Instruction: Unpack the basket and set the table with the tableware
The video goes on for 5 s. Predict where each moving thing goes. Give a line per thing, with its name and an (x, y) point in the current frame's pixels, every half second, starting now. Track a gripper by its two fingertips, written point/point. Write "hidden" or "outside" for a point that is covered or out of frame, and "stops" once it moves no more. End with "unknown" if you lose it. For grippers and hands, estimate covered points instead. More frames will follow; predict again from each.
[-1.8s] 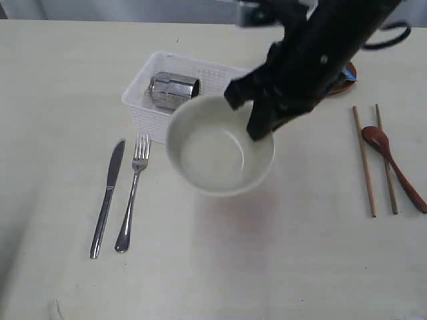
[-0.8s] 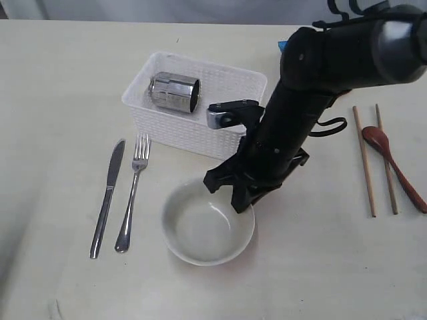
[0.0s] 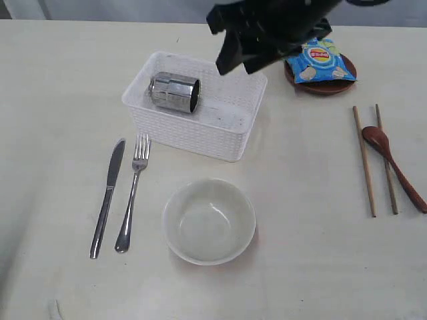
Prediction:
white plastic basket: (195, 105) (195, 105) (195, 105) (204, 98) (212, 92) (212, 92) (222, 91) (242, 89) (251, 88) (251, 88) (243, 88)
steel cup: (175, 92) (175, 92) (175, 92) (179, 89) (181, 86) (181, 86) (190, 86) (208, 85) (217, 83) (217, 83) (217, 80)
robot's right gripper: (216, 69)/(244, 69) (175, 63)/(202, 71) (187, 74)/(211, 82) (219, 48)/(242, 55) (226, 44)/(246, 48) (197, 55)/(218, 59) (248, 72)/(251, 72) (290, 66)/(293, 66) (230, 56)/(252, 61) (217, 69)/(239, 76) (206, 69)/(214, 73)

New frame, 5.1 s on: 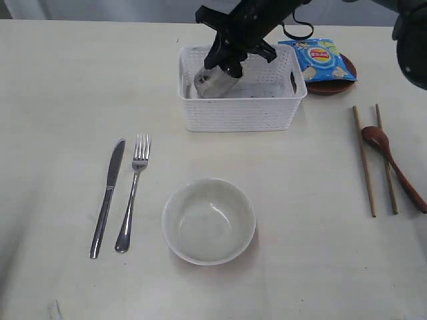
steel cup: (218, 79) (239, 38) (190, 44) (141, 62) (135, 95) (135, 102) (135, 102) (135, 100) stops
robot's right gripper: (207, 67)/(210, 68) (229, 25)/(232, 25) (166, 22)/(170, 21) (119, 76)/(122, 74) (115, 107)/(118, 104) (115, 112)/(118, 109) (122, 111)/(124, 108) (113, 117)/(125, 105) (111, 75)/(125, 59) outside outside

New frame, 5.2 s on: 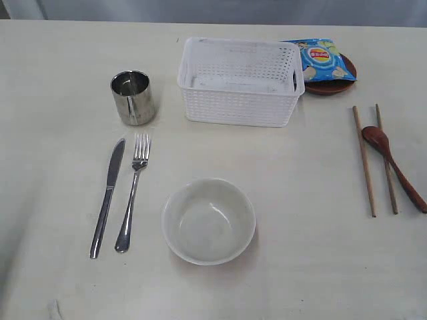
white bowl: (209, 221) (209, 221) (209, 221) (209, 221) (209, 221) (209, 221) (209, 221) (207, 215) (204, 207) (212, 187) (221, 184)
robot's right gripper: outside (351, 39)/(351, 39) (379, 65)/(379, 65) (264, 109)/(264, 109) (262, 85)/(262, 85) (304, 91)/(304, 91) (277, 178)/(288, 175) (234, 204)/(261, 201) (238, 194)/(241, 194) (241, 165)/(244, 165) (252, 170)/(255, 169)

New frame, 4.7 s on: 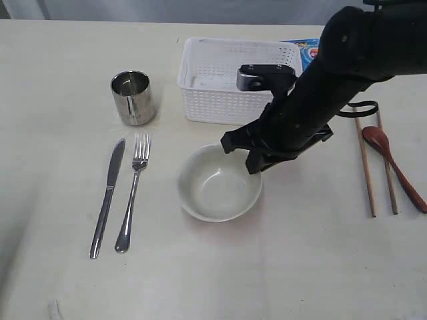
dark red wooden spoon: (394, 168) (394, 168) (394, 168) (394, 168) (393, 167) (373, 160) (324, 145) (270, 149) (260, 194) (255, 199) (251, 199)
robot's right gripper: (251, 169)/(253, 169) (252, 175)/(255, 174) (240, 158)/(263, 154) (371, 111)/(399, 115) (371, 159)/(397, 160) (382, 156)/(395, 158) (381, 111)/(394, 113) (245, 139)/(255, 133) (239, 194)/(249, 186) (233, 195)/(242, 187) (225, 196)/(243, 180)

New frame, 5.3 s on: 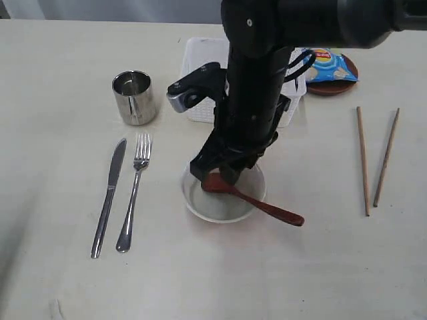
light wooden chopstick: (362, 161) (362, 161) (362, 161) (366, 161) (337, 136) (281, 115) (227, 175) (222, 189) stops
brown wooden chopstick: (386, 157) (386, 157) (386, 157) (396, 160) (413, 153) (426, 140) stops
robot's right gripper: (227, 186)/(245, 169) (364, 116)/(395, 117) (351, 153)/(373, 156) (351, 162)/(370, 165) (355, 142)/(359, 143) (267, 109)/(271, 109) (219, 172)/(223, 171) (215, 181)/(219, 180) (209, 182)/(226, 178) (236, 132)/(255, 128) (390, 98)/(410, 102)

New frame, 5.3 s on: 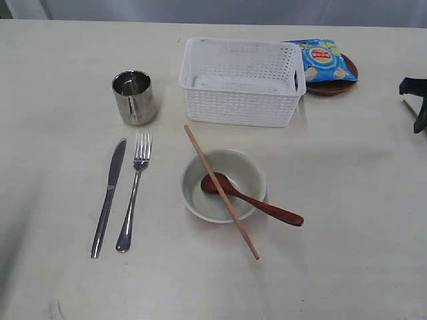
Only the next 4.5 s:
brown wooden chopstick: (426, 139) (426, 139) hidden hidden hidden (245, 158) (249, 175) (232, 181) (232, 184) (236, 186)
robot's right gripper: (413, 130)/outside outside (424, 141)/outside (416, 106)/(418, 107) (294, 46)/(296, 47) (226, 137)/(228, 137) (234, 155)/(236, 155) (217, 160)/(220, 160) (219, 164)/(222, 164) (216, 164)/(223, 164)

